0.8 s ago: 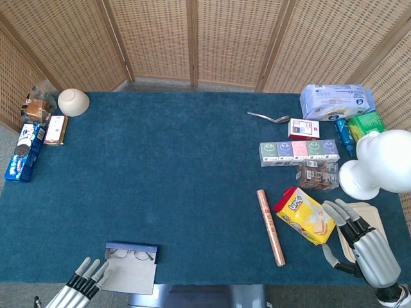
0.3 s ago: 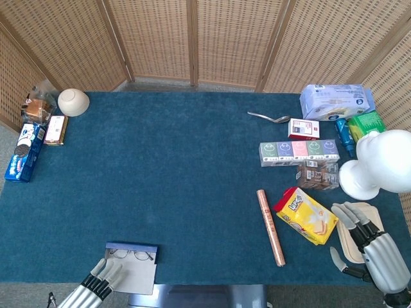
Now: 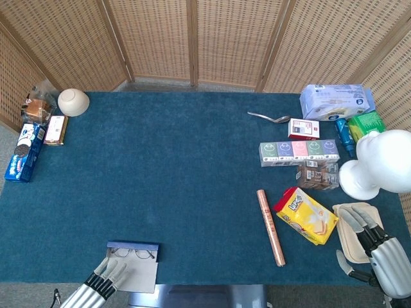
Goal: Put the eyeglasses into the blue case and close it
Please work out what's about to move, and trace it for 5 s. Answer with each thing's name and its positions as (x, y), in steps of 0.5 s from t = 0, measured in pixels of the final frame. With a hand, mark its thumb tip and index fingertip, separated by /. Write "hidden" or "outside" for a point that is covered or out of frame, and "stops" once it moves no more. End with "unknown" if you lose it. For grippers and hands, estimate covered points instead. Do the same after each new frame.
blue glasses case: (132, 266) (136, 261) (137, 259) (138, 256) (138, 253) (137, 250) (138, 246) (139, 244) stops
thin-framed eyeglasses: (132, 253) (136, 249) (138, 247) (139, 246) (139, 245) (138, 244) (139, 244) (140, 243) hidden hidden hidden
left robot hand: (114, 293)/(128, 273) (116, 286)/(128, 268) (115, 280)/(125, 264) (116, 275)/(123, 261) (116, 269)/(120, 256) (113, 261)/(116, 252) (115, 253)/(117, 246) (118, 246)/(121, 239) (119, 239)/(122, 228) (122, 235)/(121, 208) (122, 230)/(121, 201)
right robot hand: (338, 251)/(340, 210) (344, 253)/(347, 212) (347, 254)/(351, 212) (352, 253)/(356, 212) (353, 253)/(359, 212) (354, 253)/(360, 212) (358, 254)/(365, 213) (361, 255)/(370, 213) (363, 255)/(373, 213) (367, 258)/(378, 214) (370, 259)/(382, 214)

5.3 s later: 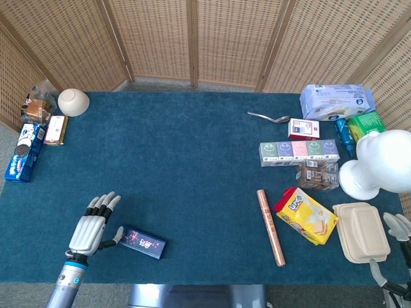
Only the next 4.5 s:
blue glasses case: (140, 243) (140, 243) (140, 243) (139, 243) (141, 237) (146, 216) (152, 200) stops
left robot hand: (121, 227)/(120, 196) (124, 244)/(127, 209) (125, 250)/(136, 214) (129, 250)/(142, 223) (133, 244)/(144, 224) (137, 224)/(147, 203) (146, 209)/(153, 183) (144, 212)/(150, 176) (108, 219)/(106, 180) (71, 230)/(60, 190)
right robot hand: (372, 260)/(385, 214) (371, 258)/(384, 213) (373, 257)/(389, 212) (378, 257)/(396, 214) (383, 258)/(401, 215) (386, 259)/(406, 217) (386, 259)/(407, 217) (379, 253)/(398, 211) (352, 233)/(364, 192) (325, 215)/(330, 176)

